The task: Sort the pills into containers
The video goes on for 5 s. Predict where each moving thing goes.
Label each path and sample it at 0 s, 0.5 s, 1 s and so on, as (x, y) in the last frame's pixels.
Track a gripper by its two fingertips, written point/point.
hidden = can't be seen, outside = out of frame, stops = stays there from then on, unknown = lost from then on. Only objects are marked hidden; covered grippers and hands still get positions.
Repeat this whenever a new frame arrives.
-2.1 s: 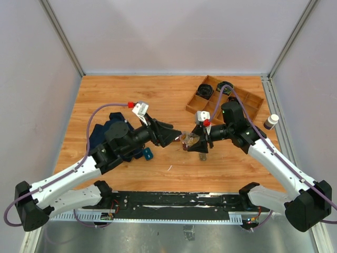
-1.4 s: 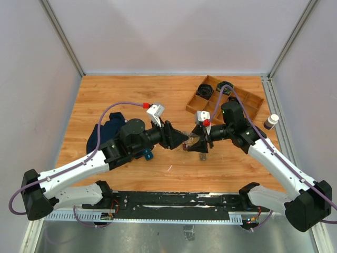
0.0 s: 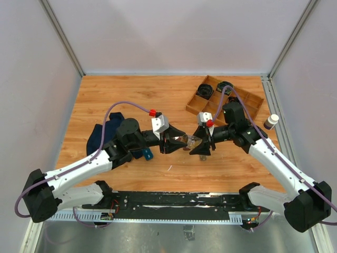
robot's left gripper: (186, 135)/(188, 145) (178, 133)/(183, 152) (170, 131)/(177, 140) (175, 126)/(184, 129) (181, 128)/(188, 131) (184, 131)/(189, 133) (185, 133)/(189, 137) (187, 134)/(189, 142) (187, 130)/(188, 145) (180, 128)/(183, 148) (176, 130)/(181, 138)
robot's right gripper: (189, 152)/(188, 141) (189, 152)/(187, 141) (189, 150)/(188, 139) (188, 145)/(189, 134) (188, 145)/(189, 134) (188, 145)/(189, 134) (189, 148)/(189, 138) (190, 150)/(189, 140) (190, 149)/(189, 139) stops

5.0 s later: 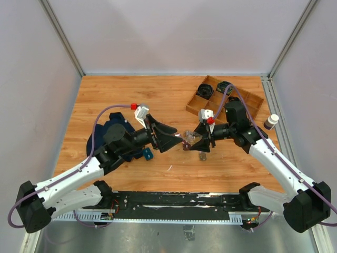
robot's left gripper: (177, 130)/(182, 138) (182, 130)/(192, 134) (187, 132)/(192, 135) (189, 134)/(193, 140) (191, 135)/(191, 144) (183, 127)/(186, 149) (174, 127)/(179, 137) (177, 131)/(185, 135) (183, 129)/(190, 132) (186, 131)/(192, 133) (187, 134)/(191, 142)

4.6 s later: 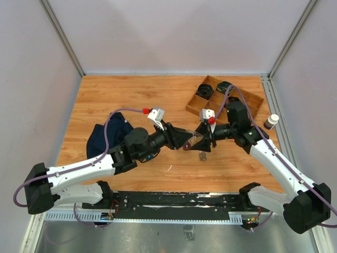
robot's left gripper: (187, 131)/(192, 134) (187, 135)/(190, 143) (188, 127)/(190, 147) (177, 132)/(179, 146) (177, 133)/(186, 138) (184, 132)/(191, 134) (188, 134)/(192, 138) (190, 132)/(190, 141) (178, 117)/(182, 136) (178, 133)/(185, 139) (182, 130)/(190, 133)

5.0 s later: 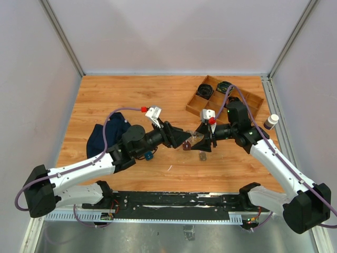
robot's left gripper: (183, 130)/(190, 133) (187, 131)/(192, 133) (188, 131)/(190, 137) (187, 125)/(189, 142) (175, 124)/(180, 134) (175, 129)/(186, 134) (183, 131)/(191, 135) (188, 133)/(192, 138) (190, 132)/(191, 140) (185, 127)/(188, 148) (178, 130)/(185, 142)

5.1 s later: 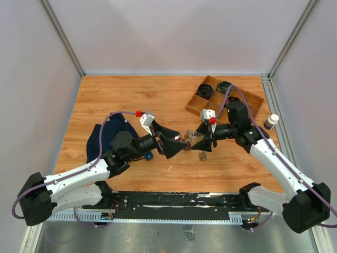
robot's left gripper: (179, 132)/(187, 143) (181, 130)/(191, 137) (187, 133)/(192, 136) (190, 134)/(192, 140) (190, 128)/(190, 144) (176, 124)/(180, 139) (181, 127)/(189, 132) (186, 131)/(192, 135) (188, 132)/(193, 136) (185, 129)/(192, 142) (182, 126)/(190, 137)

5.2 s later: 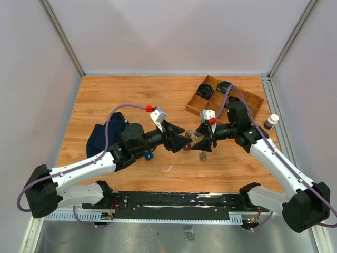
clear glass pill bottle: (195, 136) (195, 136) (193, 139) (168, 137) hidden hidden hidden (147, 110) stops
robot's left gripper: (185, 130)/(192, 138) (188, 131)/(193, 137) (188, 133)/(192, 137) (158, 131)/(164, 133) (146, 116)/(153, 116) (140, 105)/(153, 106) (154, 112)/(167, 119) (178, 154)/(183, 170) (183, 159)/(187, 174) stops
robot's right gripper: (191, 147)/(191, 136) (191, 147)/(191, 136) (191, 151)/(191, 132) (192, 151)/(192, 132) (192, 150)/(193, 131) (193, 147)/(195, 128) (200, 134)/(207, 119) (205, 138)/(209, 129) (206, 145)/(208, 136) (202, 149)/(204, 143) (202, 148)/(202, 146)

